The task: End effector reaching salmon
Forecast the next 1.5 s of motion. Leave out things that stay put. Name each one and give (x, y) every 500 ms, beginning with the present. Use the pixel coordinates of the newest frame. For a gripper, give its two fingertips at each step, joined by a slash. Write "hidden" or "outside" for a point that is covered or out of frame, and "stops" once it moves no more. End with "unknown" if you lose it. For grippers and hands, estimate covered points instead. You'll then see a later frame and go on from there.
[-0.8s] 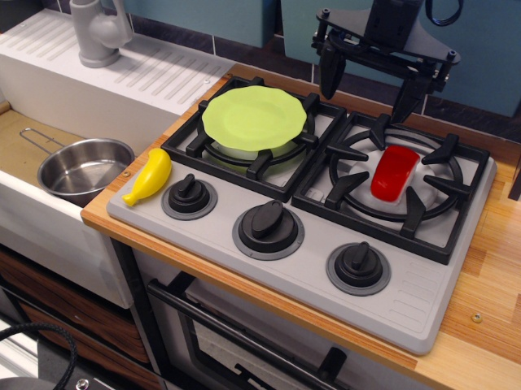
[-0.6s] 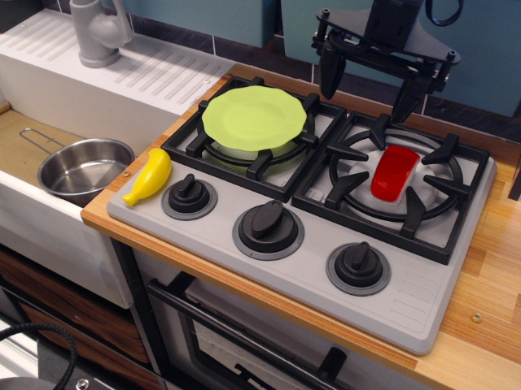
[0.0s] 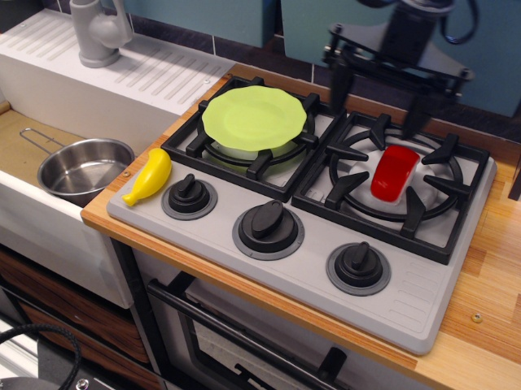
black two-finger gripper: (336, 113)/(407, 138) (378, 132)/(447, 159) (385, 136)/(454, 163) (392, 140)/(460, 167)

